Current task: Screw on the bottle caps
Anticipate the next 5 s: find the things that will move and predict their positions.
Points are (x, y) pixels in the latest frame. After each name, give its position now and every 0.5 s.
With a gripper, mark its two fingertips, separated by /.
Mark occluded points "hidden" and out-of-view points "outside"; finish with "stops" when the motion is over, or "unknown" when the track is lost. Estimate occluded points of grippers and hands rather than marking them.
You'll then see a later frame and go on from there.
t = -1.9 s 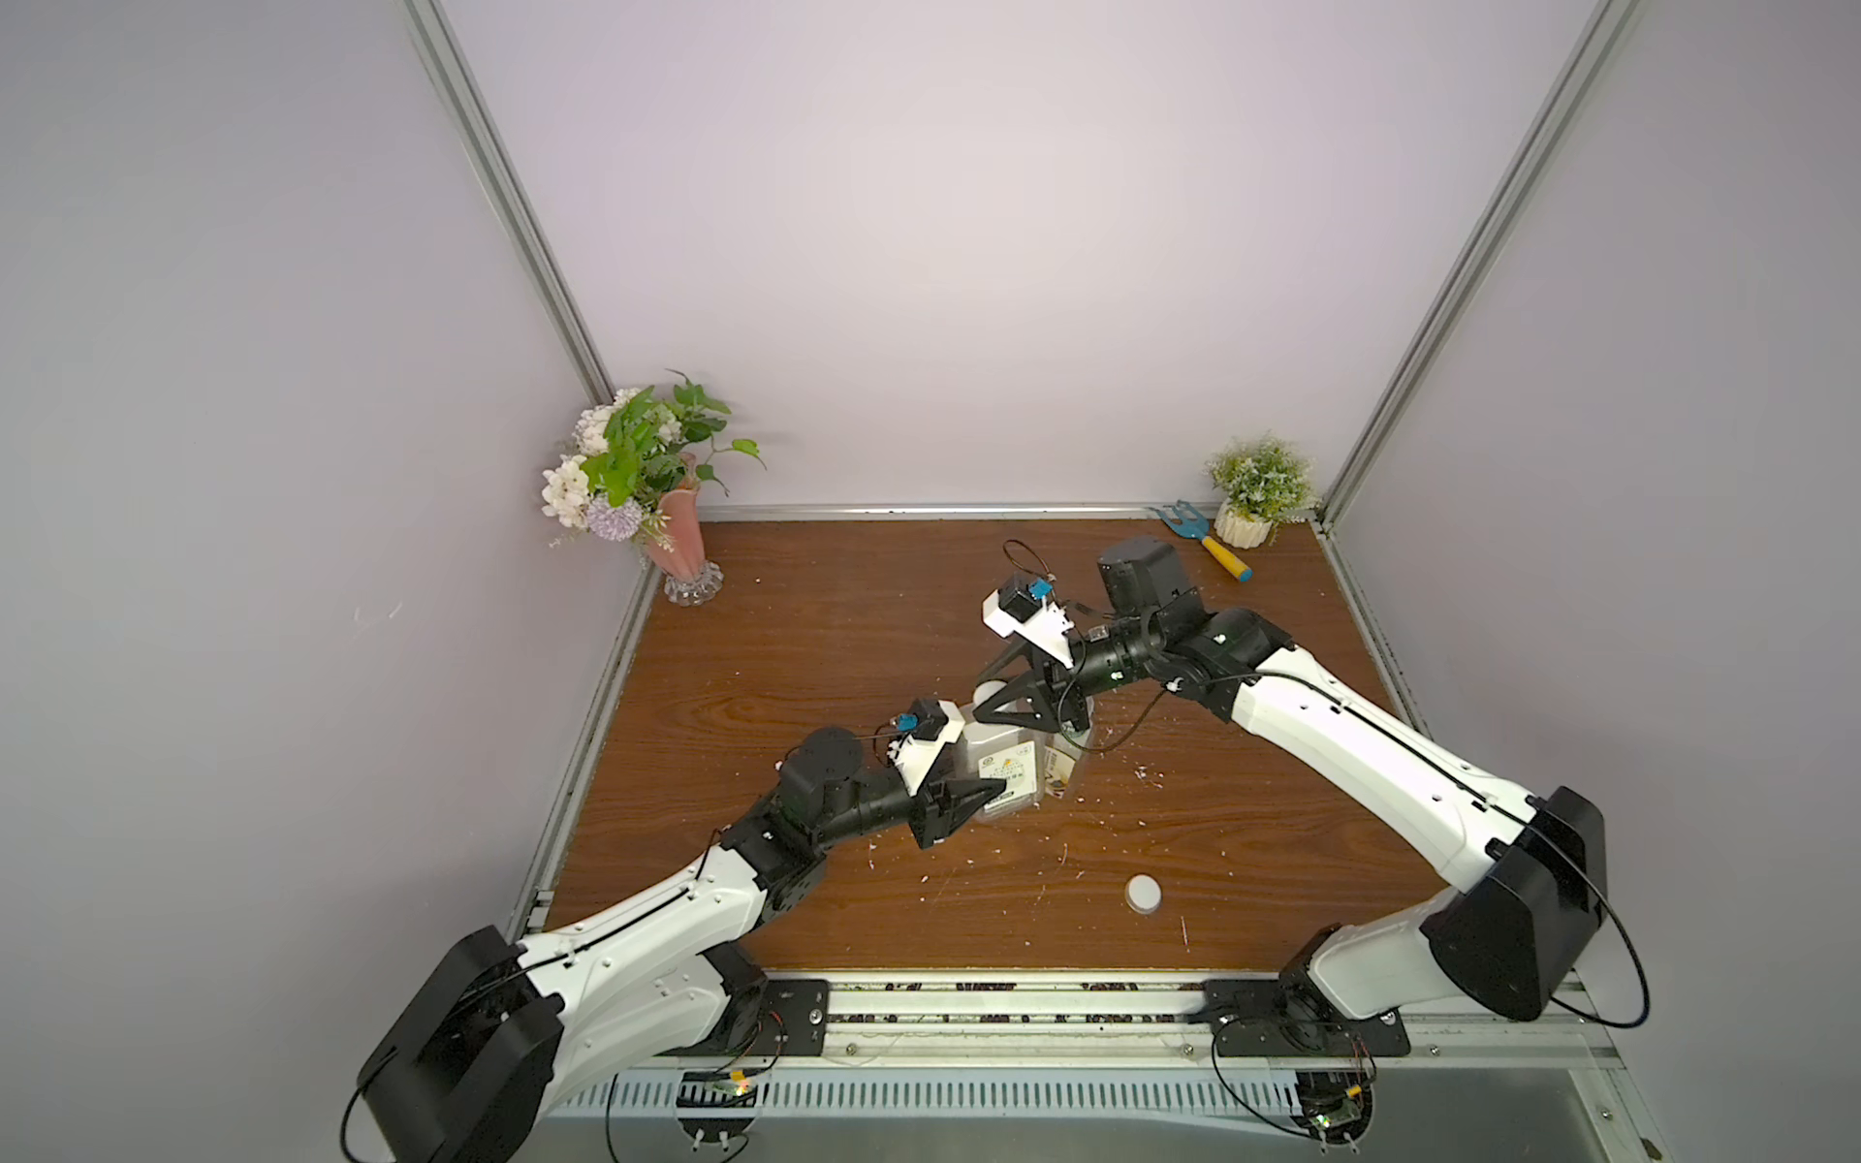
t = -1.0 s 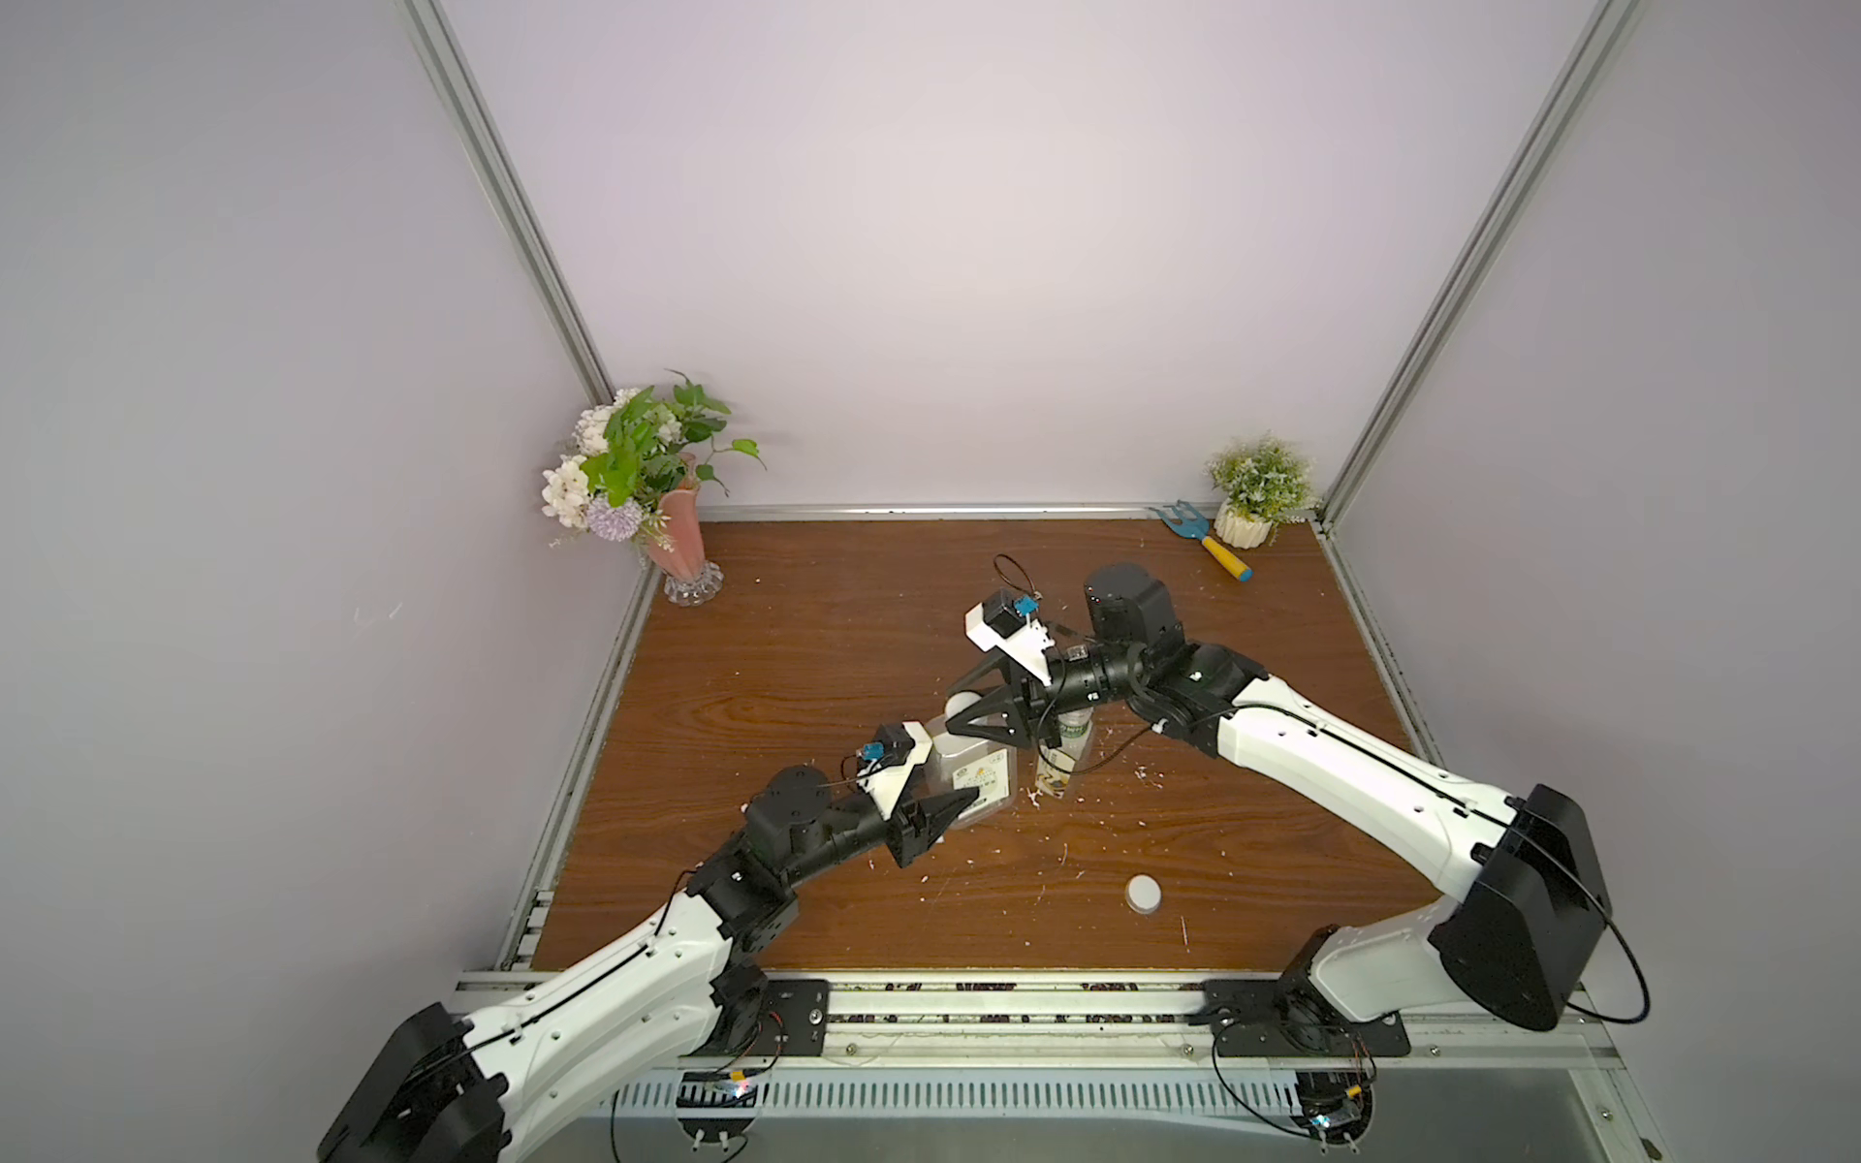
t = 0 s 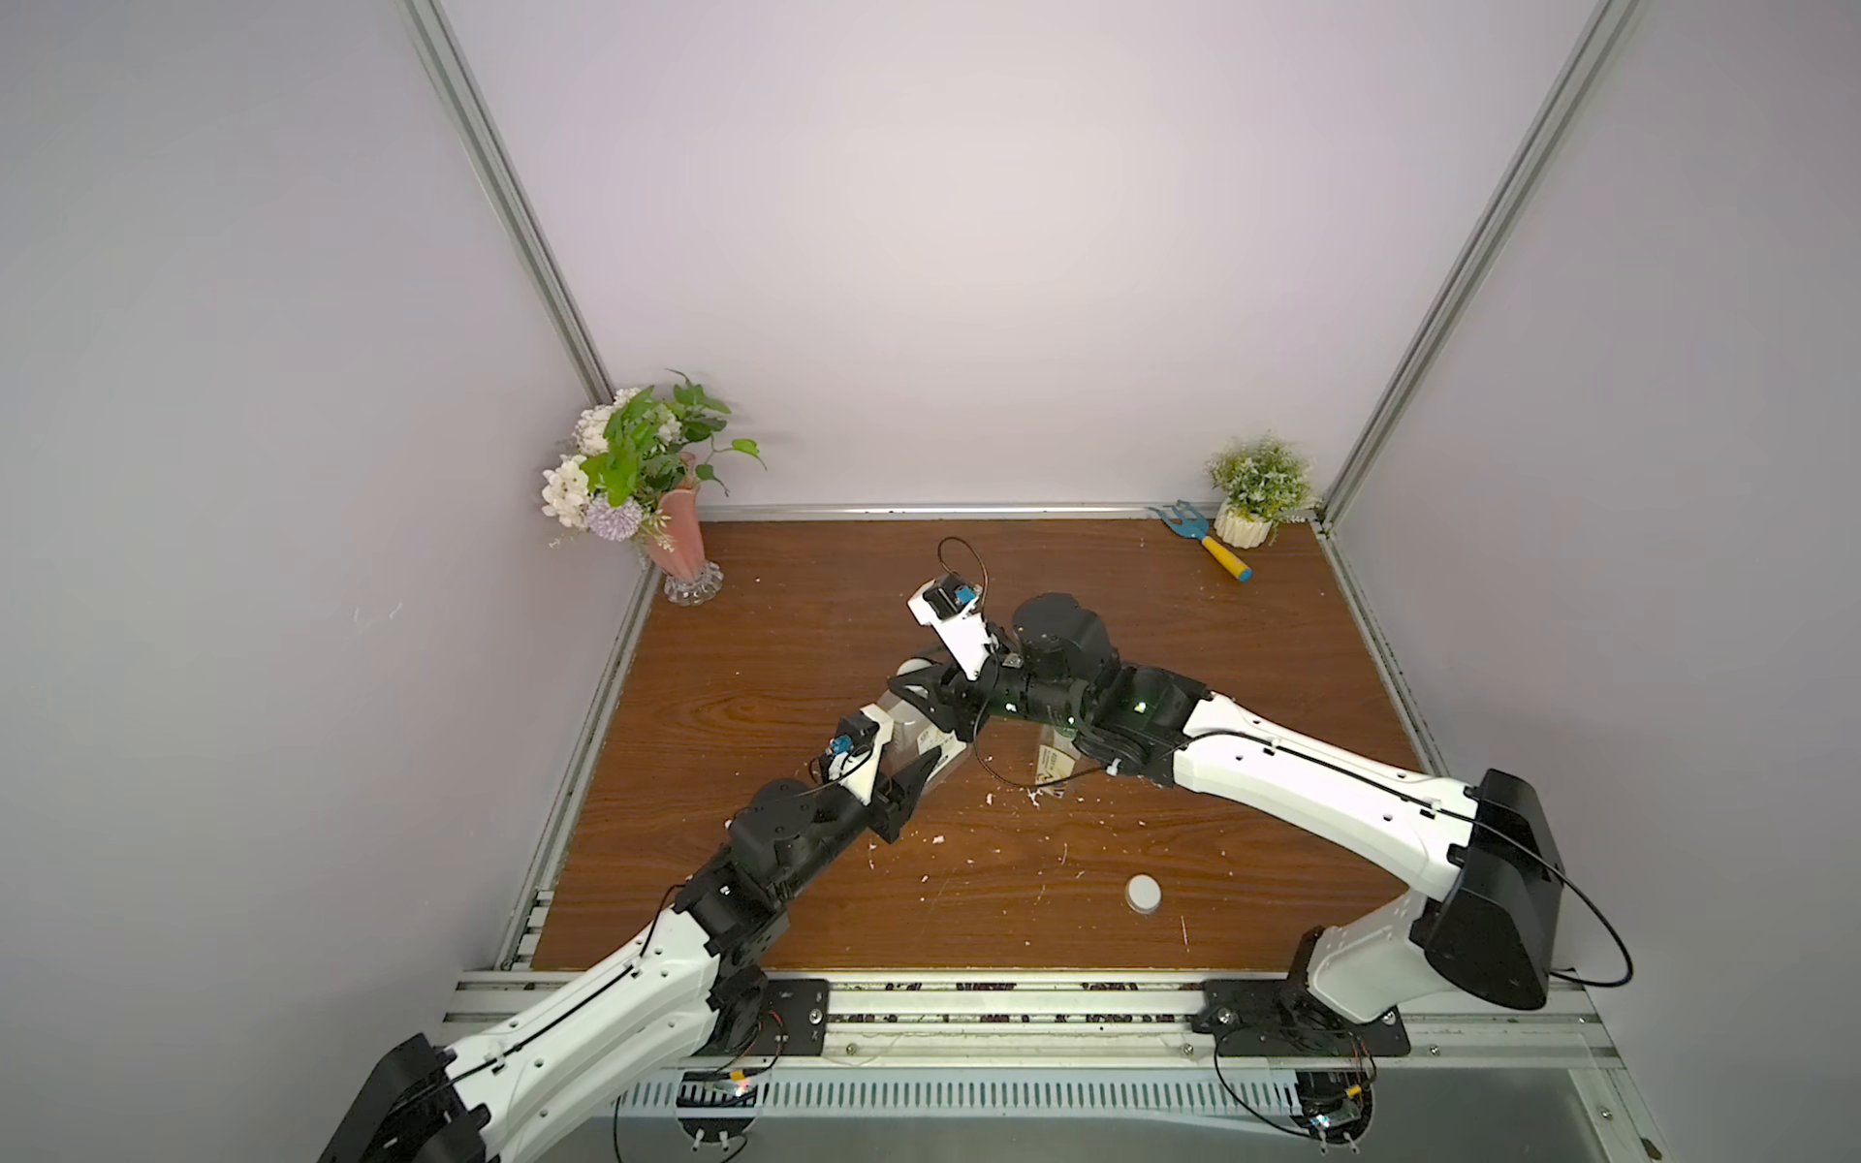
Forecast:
square clear bottle: (919, 730) (906, 728) (916, 725) (948, 717) (965, 722) (980, 731) (983, 733) (968, 720) (939, 681) (919, 645) (960, 628)
white bottle cap: (913, 677) hidden hidden (950, 667) (965, 670) (980, 674) (983, 675) (968, 662) (935, 625) hidden (957, 573)
robot's left gripper: (910, 727)/(938, 748) (887, 717)/(918, 733) (902, 715)/(931, 736) (926, 714)/(953, 739) (941, 720)/(965, 748) (957, 724)/(978, 755) (960, 728)/(979, 759) (952, 719)/(973, 748) (920, 684)/(948, 704) (916, 638)/(947, 652) (945, 628)/(973, 648)
robot's right gripper: (893, 683)/(912, 662) (863, 666)/(892, 652) (869, 662)/(930, 634) (951, 635)/(993, 600) (989, 668)/(989, 618) (991, 694)/(977, 642) (975, 690)/(968, 663) (960, 679)/(959, 653) (899, 636)/(917, 615) (892, 575)/(923, 566) (909, 561)/(973, 540)

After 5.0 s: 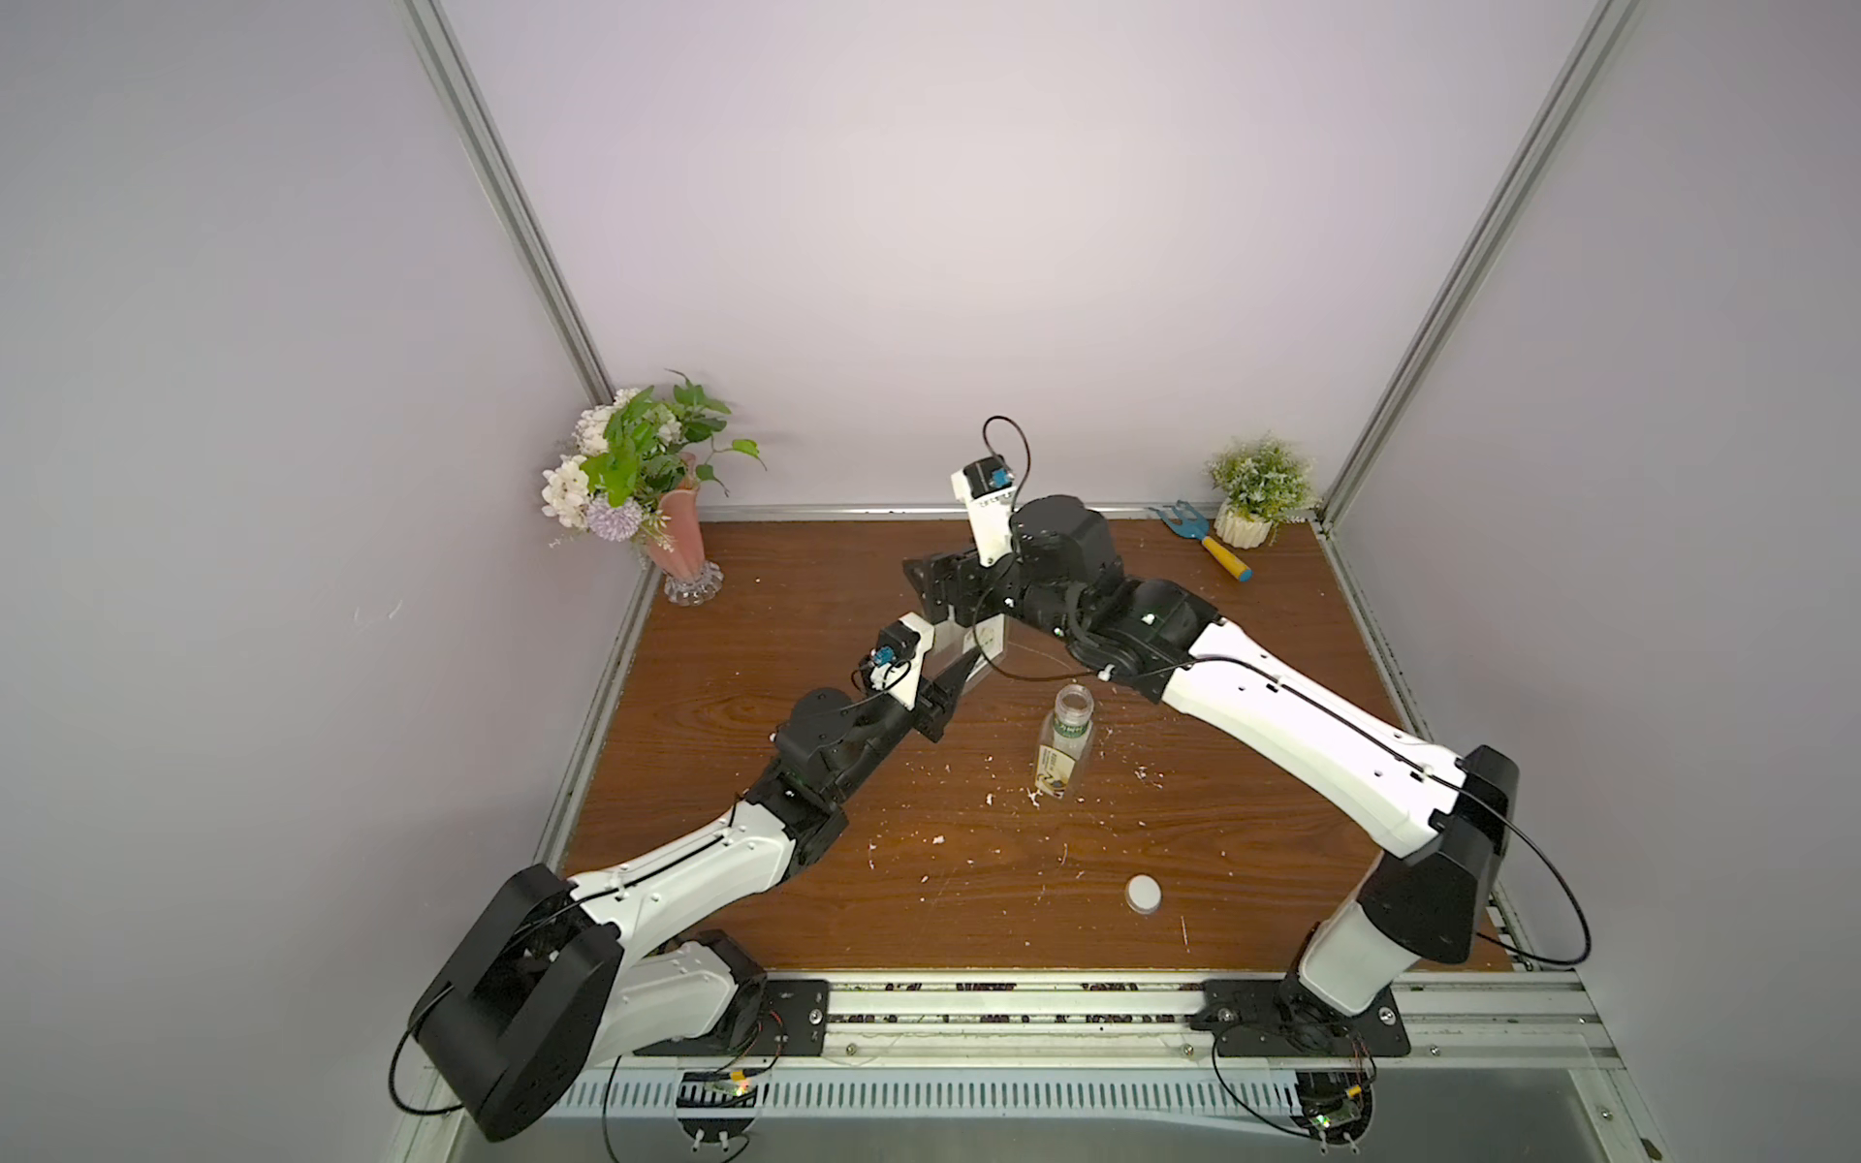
square clear bottle: (960, 628) (989, 611) (992, 612) (996, 613) (1000, 613) (966, 602) (946, 596) (958, 597) (977, 608) stops
white bottle cap: (957, 573) (995, 552) (998, 552) (1002, 552) (1006, 552) (967, 539) hidden (958, 539) (980, 550) stops
robot's left gripper: (945, 628)/(973, 648) (965, 610)/(989, 634) (978, 611)/(998, 638) (982, 613)/(1001, 641) (977, 610)/(998, 636) (947, 598)/(972, 619) (932, 593)/(960, 612) (941, 594)/(968, 616) (954, 605)/(979, 629) stops
robot's right gripper: (909, 561)/(973, 540) (1022, 530)/(1046, 498) (1008, 559)/(1006, 524) (995, 564)/(993, 542) (986, 560)/(988, 539) (938, 542)/(956, 524) (915, 530)/(947, 515) (915, 523)/(961, 493) (965, 535)/(984, 511) (969, 553)/(977, 533) (971, 553)/(978, 535)

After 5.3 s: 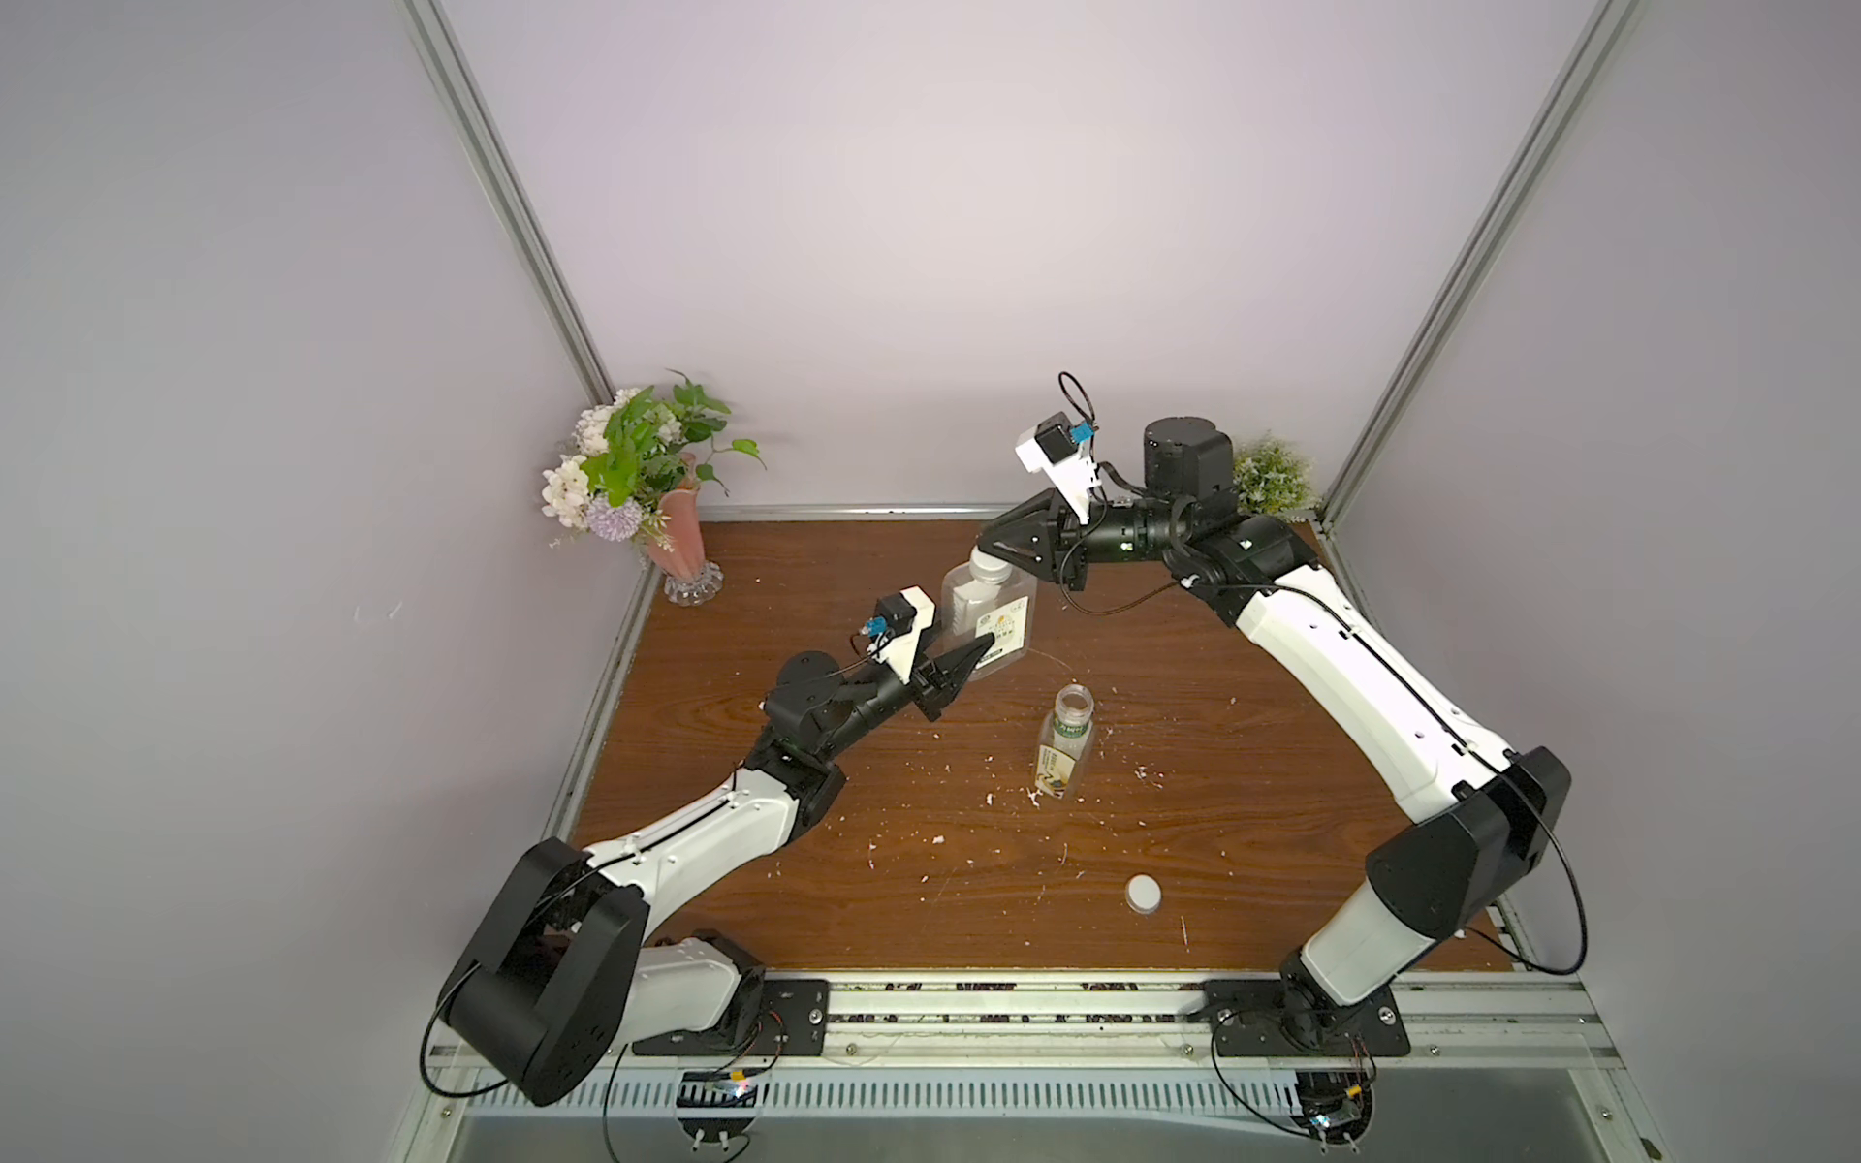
square clear bottle: (989, 611) (986, 611) (986, 611) (986, 613) (988, 613) (979, 611) (956, 605) (935, 600) (927, 596) (934, 596) (960, 593)
robot's left gripper: (962, 609)/(985, 633) (961, 609)/(984, 633) (962, 611)/(985, 635) (963, 614)/(985, 637) (963, 614)/(985, 637) (963, 613)/(986, 636) (938, 598)/(966, 616) (922, 589)/(952, 604) (908, 596)/(939, 608) (919, 594)/(950, 608) (943, 595)/(972, 614)
robot's right gripper: (978, 546)/(981, 536) (975, 559)/(982, 539) (976, 565)/(984, 541) (977, 565)/(986, 544) (977, 571)/(987, 546) (977, 568)/(987, 547) (938, 549)/(959, 533) (918, 539)/(948, 530) (903, 538)/(934, 536) (867, 534)/(947, 520) (952, 514)/(1012, 483)

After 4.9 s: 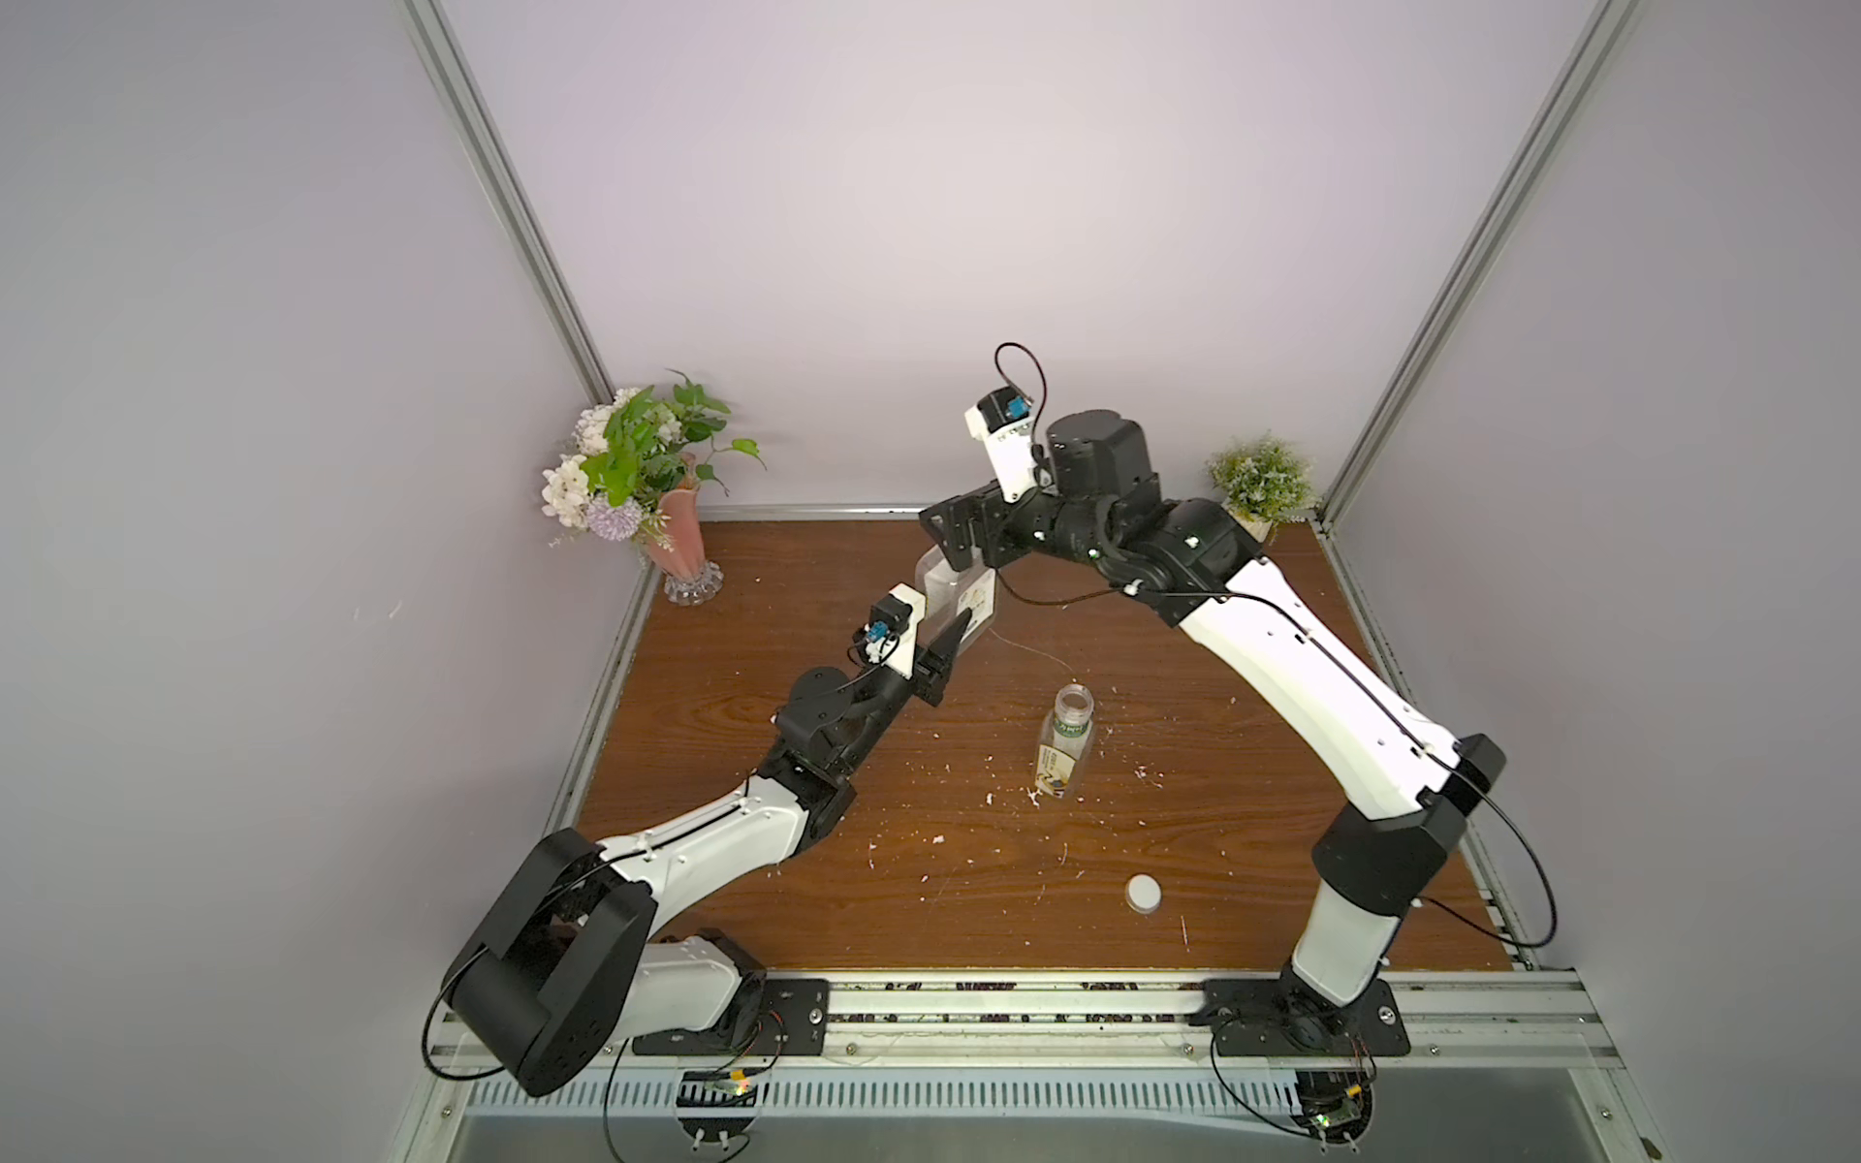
square clear bottle: (954, 593) (981, 596) (993, 599) (981, 597) (954, 591) (928, 587) (916, 619) (896, 657) (859, 657) (852, 680) (855, 695)
white bottle cap: (957, 541) (985, 542) (999, 544) (986, 540) (954, 533) (933, 529) (919, 576) (896, 616) (850, 616) (843, 644) (848, 663)
robot's left gripper: (937, 594)/(967, 612) (963, 600)/(989, 622) (974, 598)/(1000, 621) (971, 599)/(997, 621) (943, 588)/(973, 605) (921, 585)/(952, 598) (903, 626)/(933, 635) (882, 666)/(911, 671) (848, 659)/(879, 657) (843, 706)/(872, 704) (844, 711)/(874, 710)
robot's right gripper: (925, 515)/(992, 486) (995, 558)/(1016, 522) (990, 567)/(998, 533) (980, 556)/(989, 535) (936, 545)/(956, 527) (900, 555)/(964, 521) (1051, 513)/(1116, 492) (1061, 597)/(1121, 578) (1068, 628)/(1125, 609) (1076, 649)/(1131, 629) (1077, 655)/(1133, 635)

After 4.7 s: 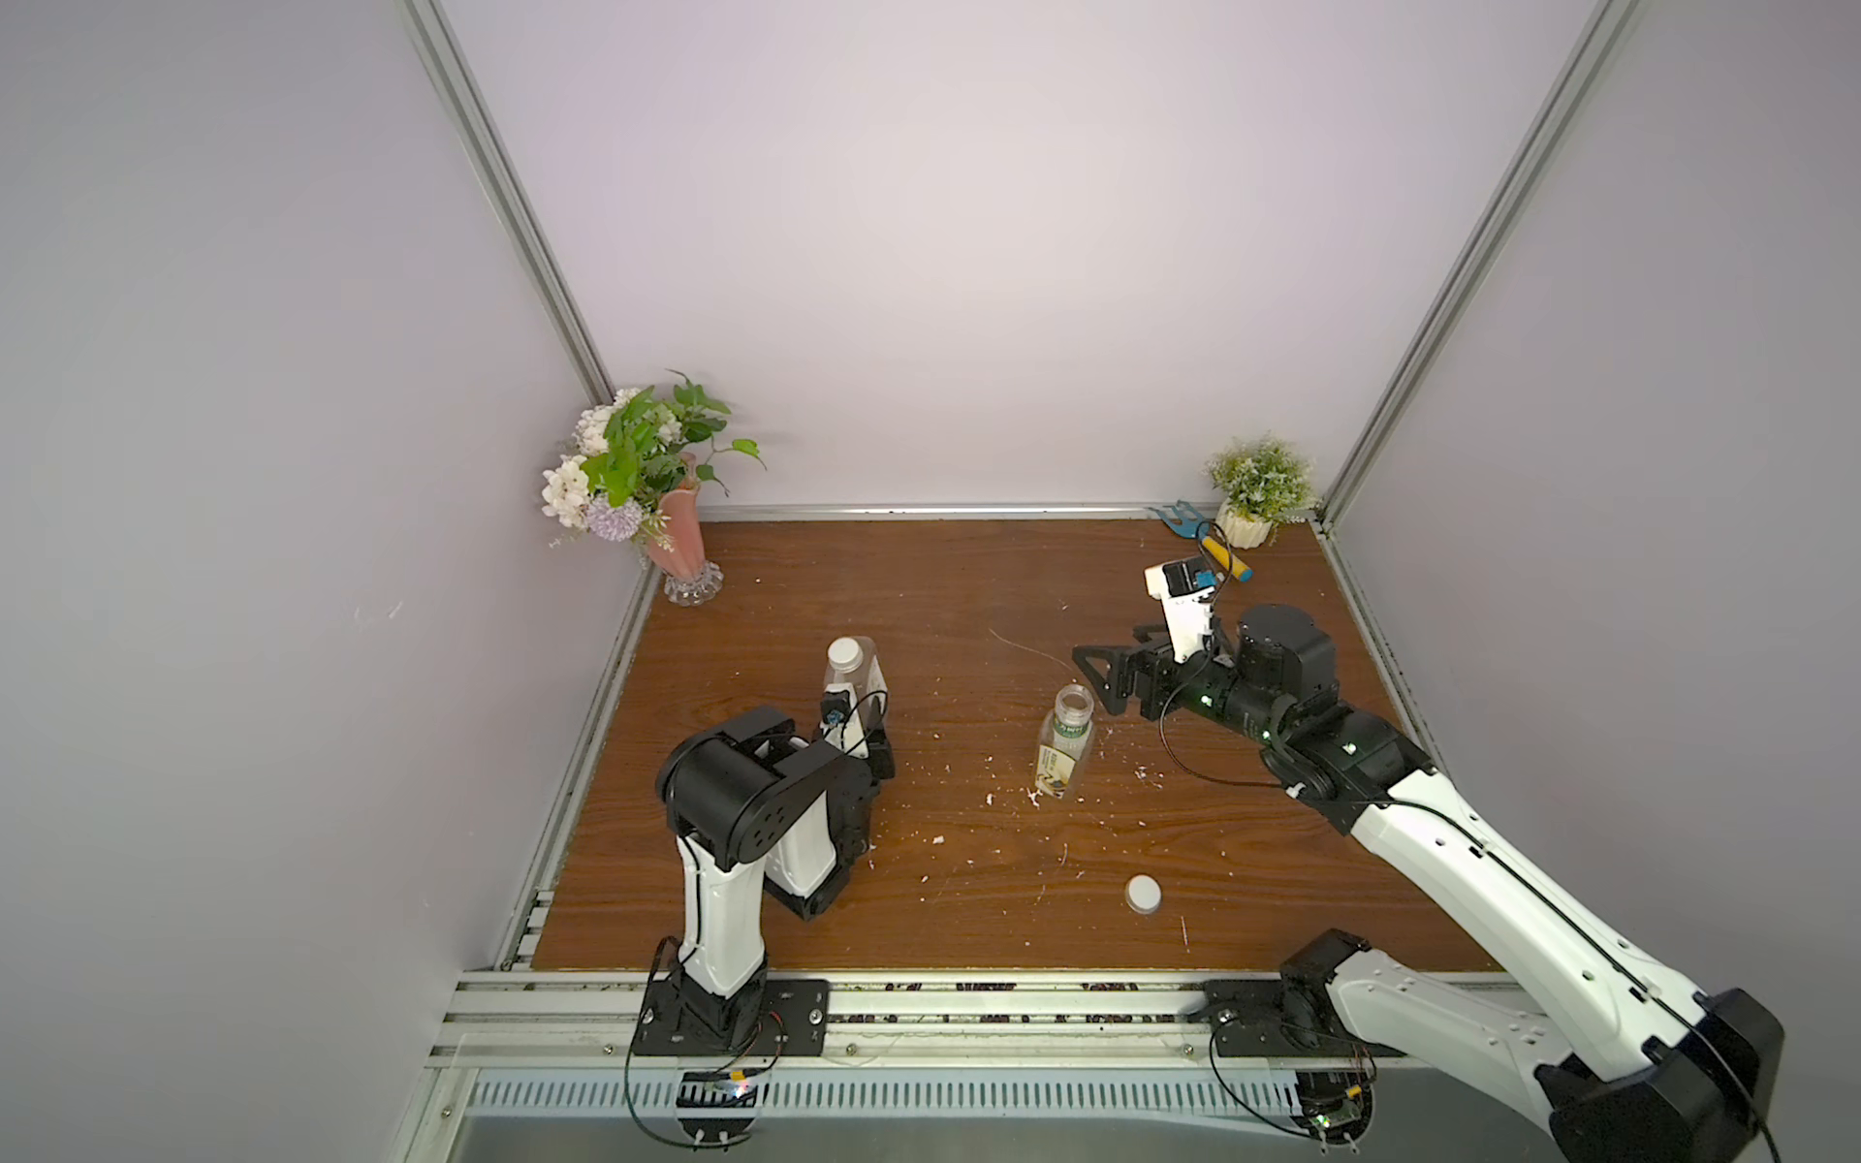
robot's left gripper: (846, 706)/(876, 704) (832, 724)/(881, 724) (843, 714)/(908, 718) (928, 735)/(992, 767) (1018, 732)/(1074, 780) (1030, 731)/(1084, 781) (1030, 731)/(1084, 782) (1026, 732)/(1080, 782) (1023, 738)/(1077, 788) (1035, 736)/(1086, 785) (1045, 726)/(1087, 767)
robot's right gripper: (1077, 650)/(1132, 630) (1079, 658)/(1135, 637) (1114, 656)/(1179, 642) (1132, 749)/(1204, 745) (1113, 871)/(1179, 863) (1118, 897)/(1170, 896) (1120, 891)/(1163, 893) (1131, 890)/(1165, 892) (1133, 888)/(1164, 889) (1143, 827)/(1174, 830) (1162, 752)/(1193, 754)

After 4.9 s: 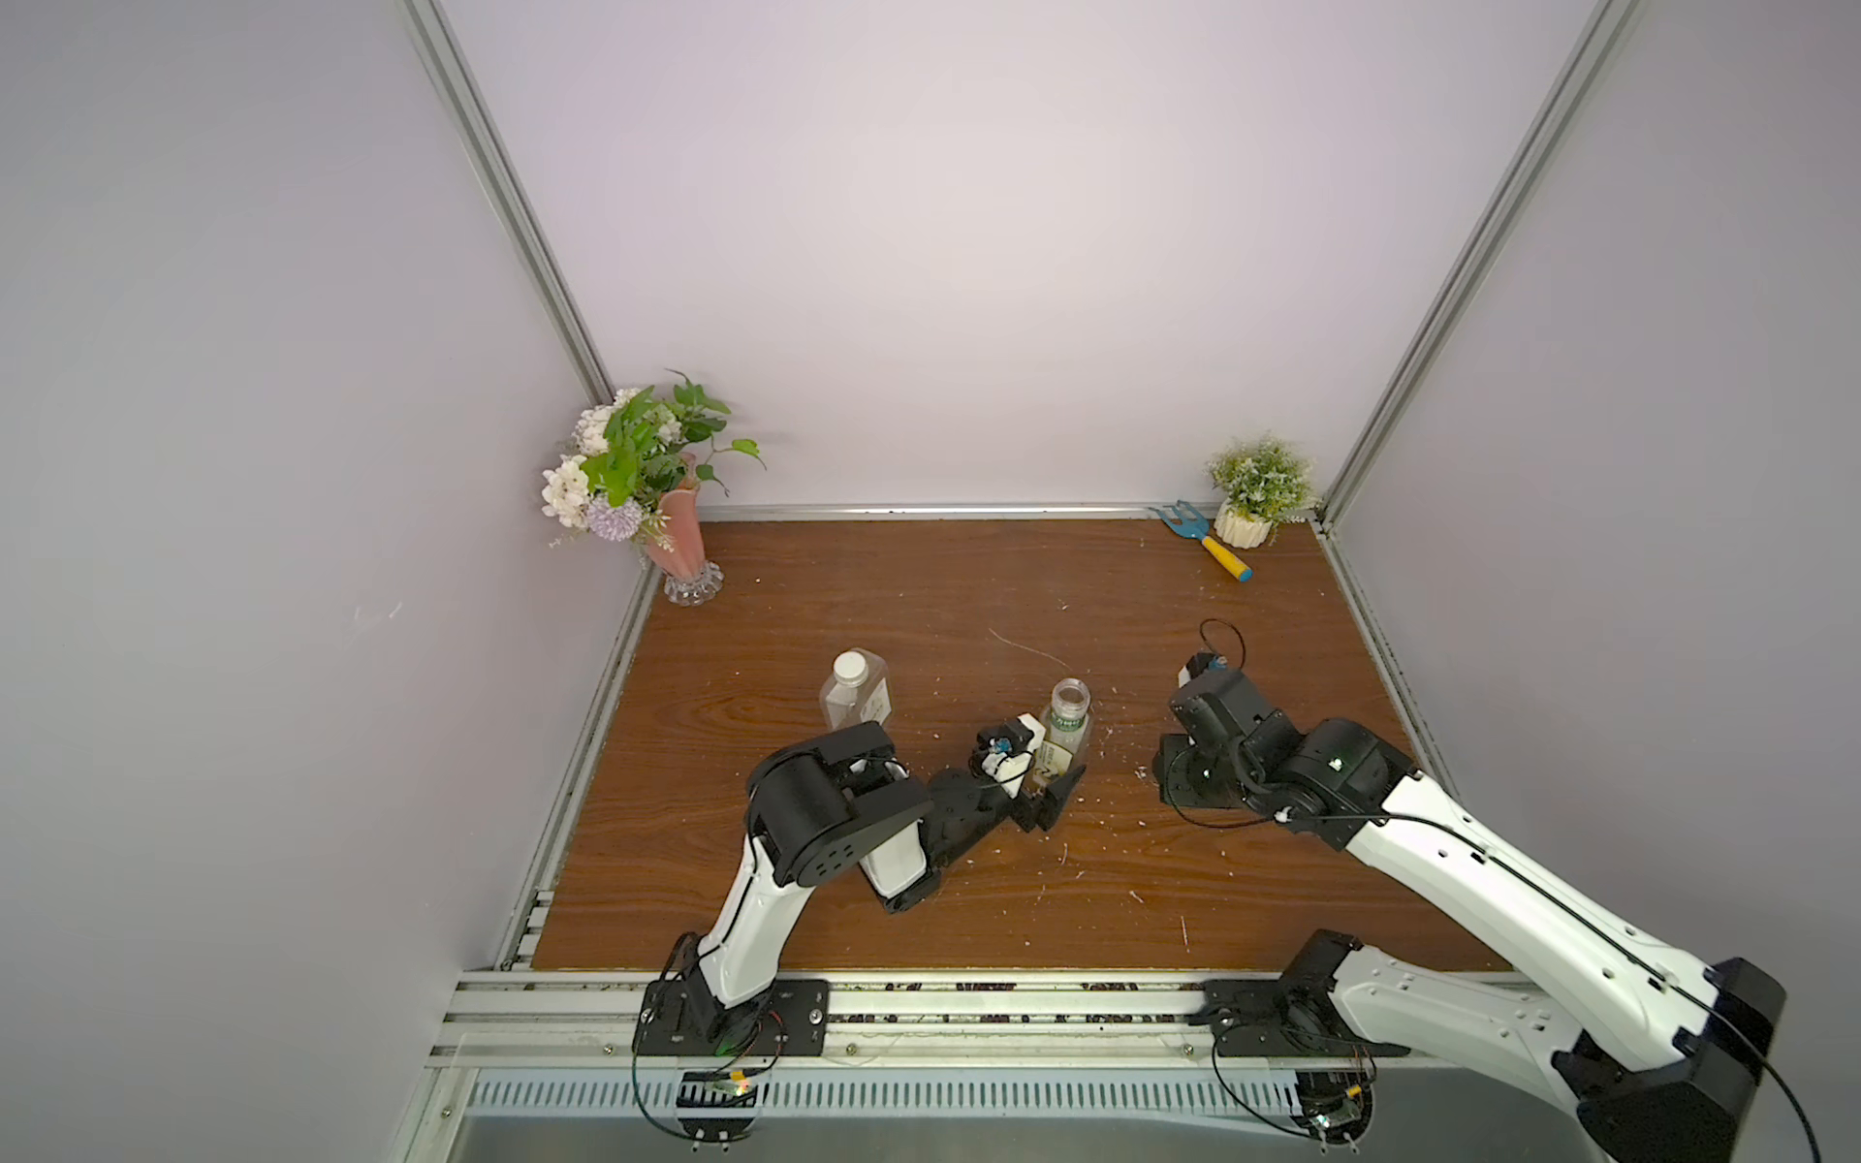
robot's right gripper: (1158, 762)/(1190, 765) (1166, 699)/(1198, 700) (1147, 669)/(1177, 667) (1086, 687)/(1113, 678) (1048, 702)/(1075, 688) (1049, 721)/(1075, 705) (1044, 728)/(1070, 711) stops

